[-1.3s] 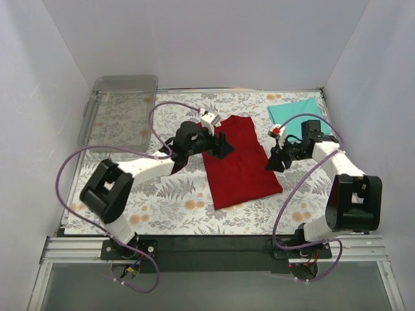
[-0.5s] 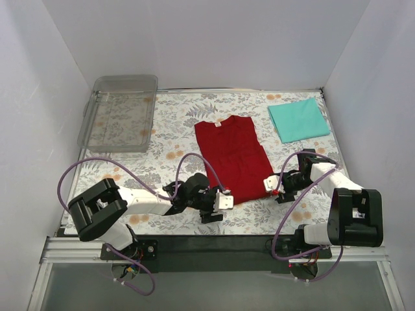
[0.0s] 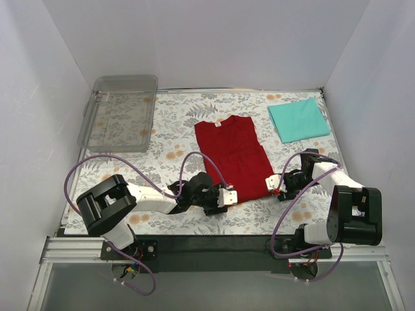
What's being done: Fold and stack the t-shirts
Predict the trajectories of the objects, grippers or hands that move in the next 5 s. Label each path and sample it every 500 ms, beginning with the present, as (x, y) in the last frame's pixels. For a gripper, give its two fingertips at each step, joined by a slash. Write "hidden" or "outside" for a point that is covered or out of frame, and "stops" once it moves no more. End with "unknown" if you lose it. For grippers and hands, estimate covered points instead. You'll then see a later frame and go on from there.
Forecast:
red t-shirt: (237, 161) (235, 159) (233, 156) (231, 154) (234, 150) (234, 147) (232, 144) (231, 143) (230, 142) stops
robot's left gripper: (221, 207)/(226, 214) (224, 209)/(224, 209) (225, 207)/(225, 207) (221, 189)/(221, 189) (217, 166)/(217, 166) (211, 152)/(211, 152) (206, 144)/(206, 144) (202, 141)/(202, 141) (201, 138)/(201, 138) (200, 138)/(200, 138) (201, 135)/(201, 135)
robot's right gripper: (277, 197)/(274, 186) (275, 195)/(274, 190) (276, 187)/(276, 187) (275, 160)/(275, 160) (271, 137)/(271, 137) (261, 121)/(261, 121) (253, 114)/(253, 114) (246, 112)/(246, 112) (244, 109)/(244, 109) stops

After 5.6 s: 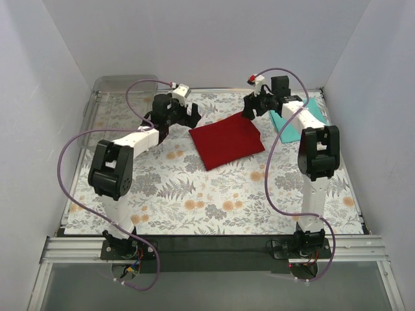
red t-shirt: (228, 141) (228, 141) (228, 141) (228, 141) (228, 144) (228, 145) (228, 146) (228, 147) stops
robot's left gripper: (192, 117)/(204, 113) (194, 154)/(202, 146) (195, 165)/(202, 156) (194, 165)/(201, 156) (194, 166)/(201, 157) (194, 164)/(201, 156) (195, 164)/(202, 155) (197, 164)/(203, 155) (209, 149)/(212, 141) (223, 162)/(226, 155) (223, 162)/(227, 155)
robot's right gripper: (243, 113)/(251, 107) (257, 131)/(262, 126) (256, 137)/(259, 133) (257, 147)/(258, 145) (257, 161)/(257, 161) (266, 147)/(269, 145) (255, 155)/(259, 154) (255, 162)/(255, 162) (258, 142)/(260, 140) (227, 144)/(228, 144) (242, 145)/(243, 145)

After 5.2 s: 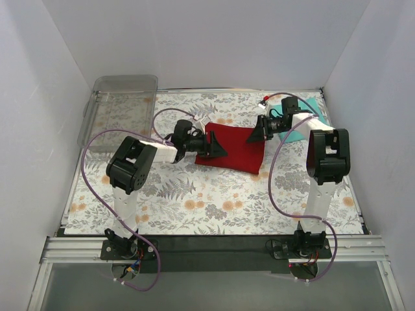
red t-shirt: (231, 148) (231, 148) (230, 148) (230, 148) (230, 148) (226, 148) (225, 147) (232, 143) (247, 130) (265, 121) (272, 120)
robot's left gripper: (223, 157)/(228, 149) (225, 141)/(230, 133) (218, 137)/(225, 128) (185, 130)/(196, 122) (174, 153)/(185, 143) (171, 158)/(182, 148) (171, 159)/(182, 148) (171, 160)/(182, 149) stops
robot's right gripper: (246, 141)/(247, 141) (244, 169)/(245, 169) (256, 157)/(261, 155) (256, 157)/(269, 155) (249, 150)/(259, 151) (246, 148)/(252, 149) (246, 149)/(246, 149) (254, 139)/(254, 139) (263, 117)/(263, 117) (281, 107)/(281, 107) (288, 107)/(288, 107)

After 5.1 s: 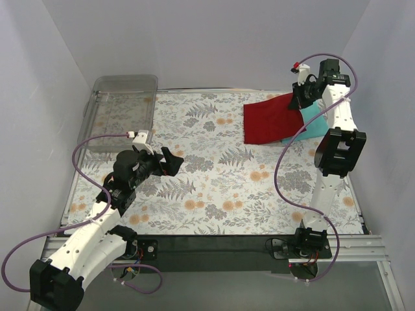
red t-shirt: (273, 120) (281, 116) (287, 113) (291, 110) (295, 110) (295, 111) (299, 109) (298, 112) (298, 115) stops
robot's right gripper: (290, 106)/(290, 106) (301, 100)/(301, 100) (302, 97)/(302, 97) (302, 91)/(302, 91) (308, 91)/(308, 91) (311, 92)/(311, 92) (317, 88)/(317, 88) (310, 100)/(310, 100) (315, 100)/(317, 100) (308, 109)/(327, 101) (302, 115)/(305, 114)

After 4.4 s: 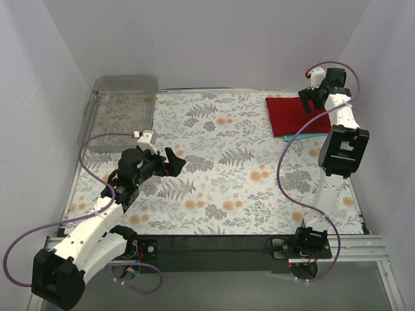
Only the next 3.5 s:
robot's left gripper: (174, 165)/(185, 154) (174, 165)/(186, 155) (174, 165)/(186, 155) (174, 164)/(185, 153) (174, 154)/(185, 143) (165, 153)/(176, 141) (161, 161)/(173, 149) (161, 162)/(174, 151)
robot's right gripper: (309, 108)/(328, 100) (302, 115)/(305, 113) (299, 123)/(302, 122) (292, 128)/(298, 125) (271, 151)/(283, 142) (286, 149)/(309, 141) (296, 149)/(320, 148) (299, 149)/(323, 149)

